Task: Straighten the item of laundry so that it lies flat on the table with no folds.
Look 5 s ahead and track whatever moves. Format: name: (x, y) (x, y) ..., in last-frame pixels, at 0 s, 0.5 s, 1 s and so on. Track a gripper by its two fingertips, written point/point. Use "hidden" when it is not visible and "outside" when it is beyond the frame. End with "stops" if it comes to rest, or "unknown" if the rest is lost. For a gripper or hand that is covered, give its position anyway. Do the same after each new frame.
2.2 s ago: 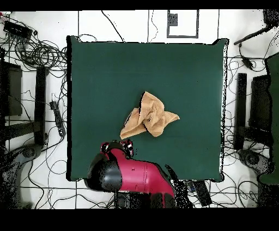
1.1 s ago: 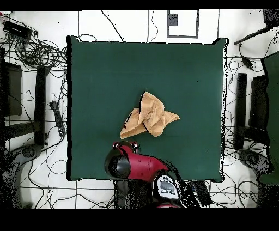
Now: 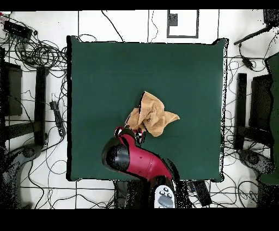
gripper: (132, 127)/(140, 129) (135, 127)/(143, 129) (134, 127)/(142, 129) (138, 127)/(138, 127) (139, 125)/(139, 125) (134, 118)/(134, 118) (130, 108)/(130, 108) (130, 102)/(130, 102) (125, 100)/(134, 102) (124, 105)/(133, 107) (127, 111)/(136, 114)

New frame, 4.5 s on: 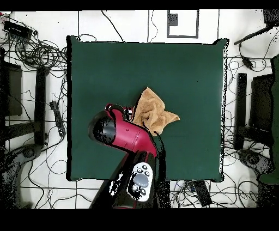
gripper: (124, 106)/(132, 108) (129, 112)/(137, 115) (137, 115)/(146, 118) (137, 115)/(145, 118) (135, 117)/(144, 119) (135, 116)/(143, 119) (133, 117)/(141, 120) (132, 118)/(140, 121) (135, 121)/(135, 121) (133, 120)/(133, 120) (129, 118)/(129, 118)

